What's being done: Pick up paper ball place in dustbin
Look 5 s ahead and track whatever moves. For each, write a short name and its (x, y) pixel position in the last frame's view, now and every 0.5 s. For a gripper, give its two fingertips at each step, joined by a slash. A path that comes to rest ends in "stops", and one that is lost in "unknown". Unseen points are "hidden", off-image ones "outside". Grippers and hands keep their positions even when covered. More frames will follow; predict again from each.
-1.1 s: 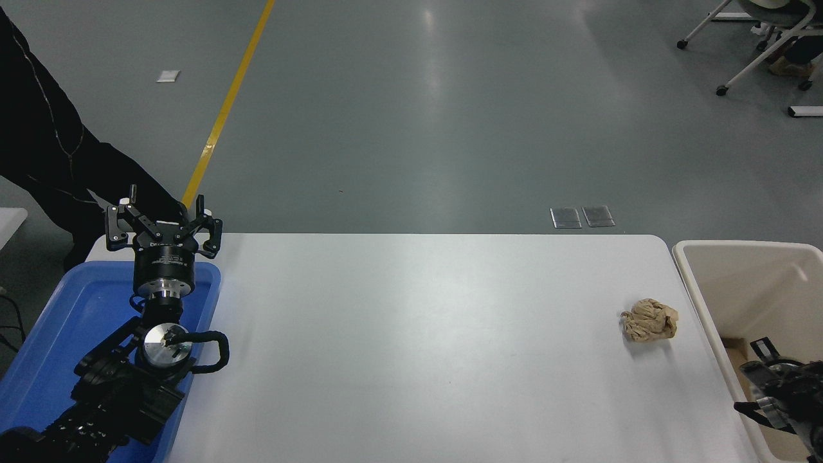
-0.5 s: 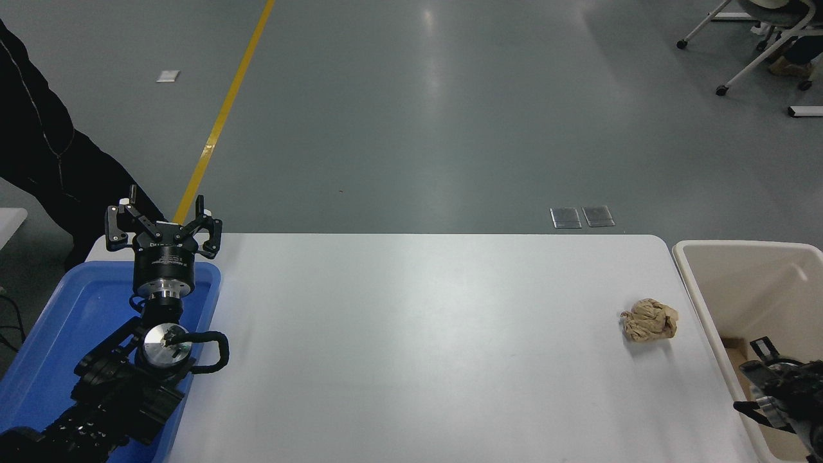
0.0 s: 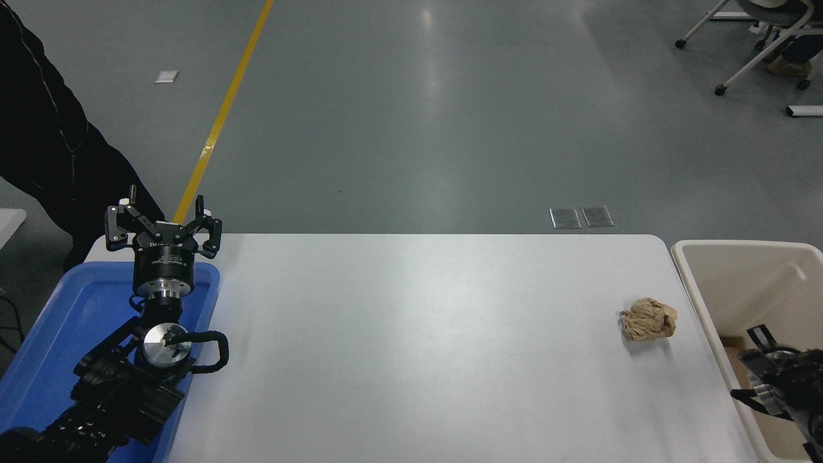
crumpled brown paper ball: (649, 320) (649, 320) (649, 320) (649, 320) (649, 320) (649, 320) (649, 320) (649, 321) (649, 323) (654, 320) (655, 288)
robot's right gripper: (768, 344)/(798, 391) (730, 265)/(766, 308) (641, 207)/(696, 236) (601, 202)/(673, 223) (600, 193)/(677, 210) (621, 247)/(691, 268) (616, 276)/(666, 304) (640, 303)/(686, 332) (652, 322)/(664, 330) (658, 316)/(658, 316) (670, 282)/(670, 282)

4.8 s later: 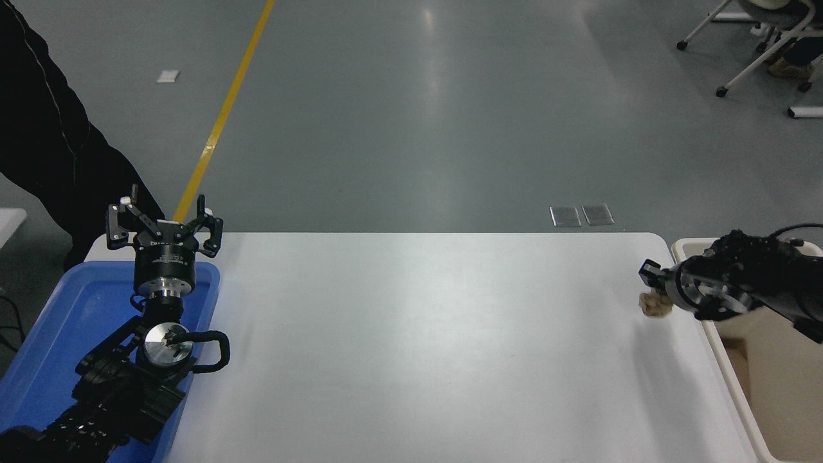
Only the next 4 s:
crumpled brown paper ball: (660, 300) (647, 268) (637, 237) (664, 237) (741, 251) (790, 312) (800, 348) hidden hidden
robot's right gripper: (667, 294)/(667, 294) (649, 259)/(649, 259) (636, 229)/(636, 229) (673, 231)/(673, 231) (751, 245)/(751, 245) (812, 313)/(812, 313) (799, 325)/outside (780, 315)/outside (723, 270)/(771, 307)

